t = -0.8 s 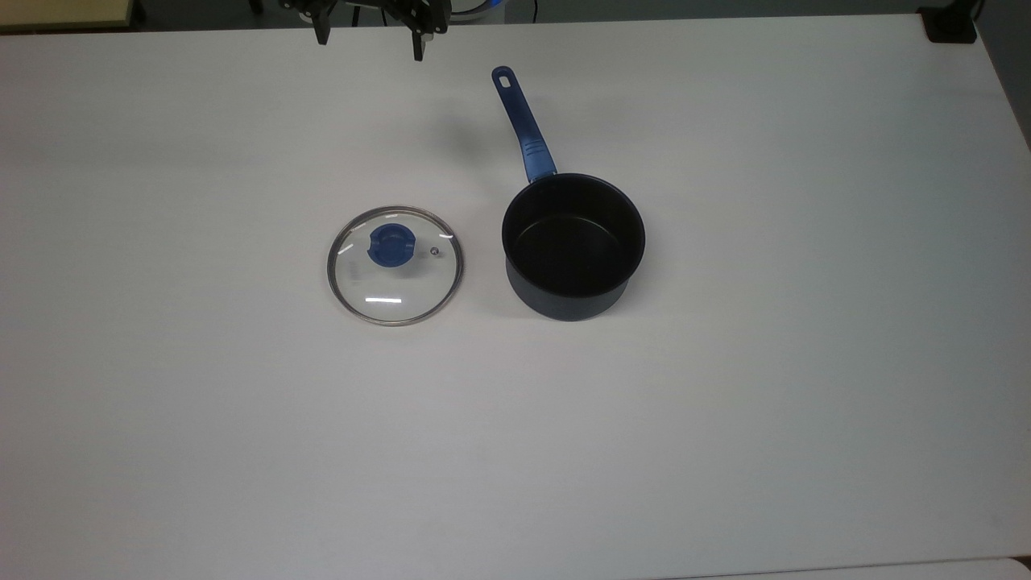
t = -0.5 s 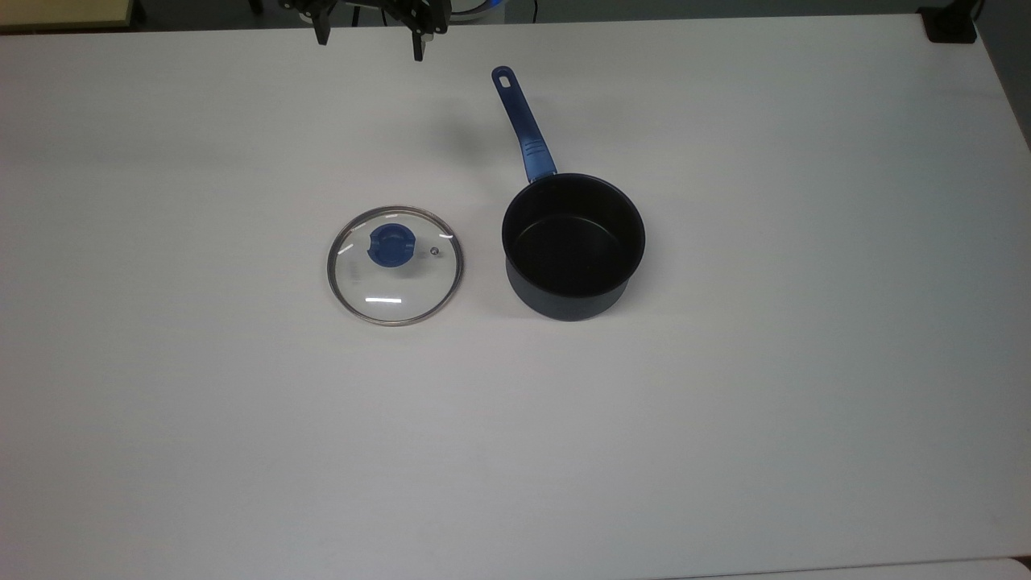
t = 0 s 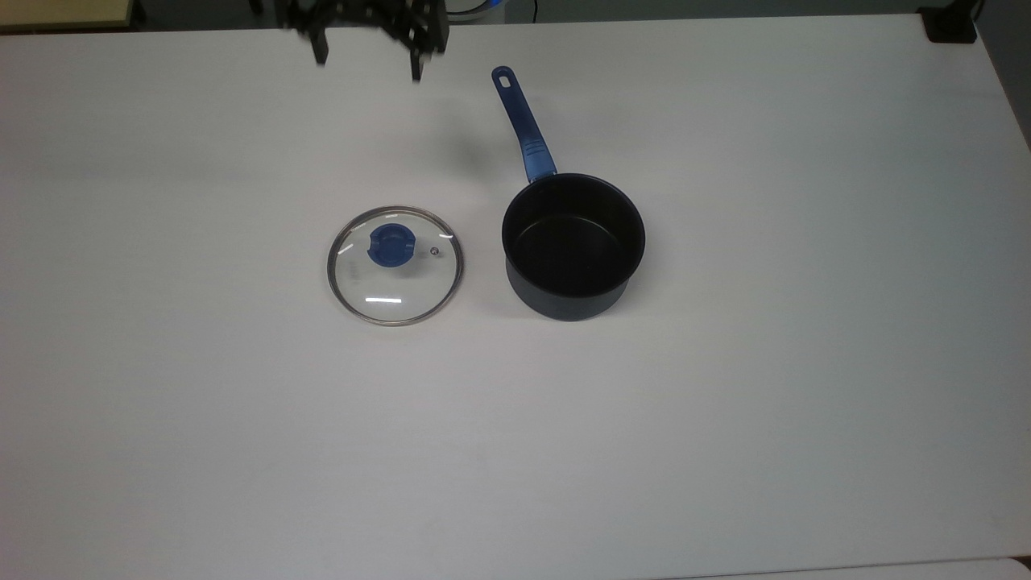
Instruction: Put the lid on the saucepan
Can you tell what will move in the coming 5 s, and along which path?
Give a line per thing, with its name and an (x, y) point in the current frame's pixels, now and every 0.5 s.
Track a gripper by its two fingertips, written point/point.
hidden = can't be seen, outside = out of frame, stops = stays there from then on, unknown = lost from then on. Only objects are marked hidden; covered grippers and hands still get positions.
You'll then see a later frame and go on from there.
glass lid with blue knob: (395, 264) (395, 264) (395, 264) (395, 264) (390, 249) (420, 227) (533, 215) (575, 227) stops
gripper: (328, 64)/(414, 77) (335, 165)/(412, 177) (354, 218)/(425, 216) (361, 246)/(428, 243) (372, 254)/(417, 252) (360, 210)/(410, 209) (513, 204)/(563, 199) (560, 214)/(609, 210) (560, 220)/(610, 216) (514, 215)/(593, 216) (382, 132)/(466, 148)

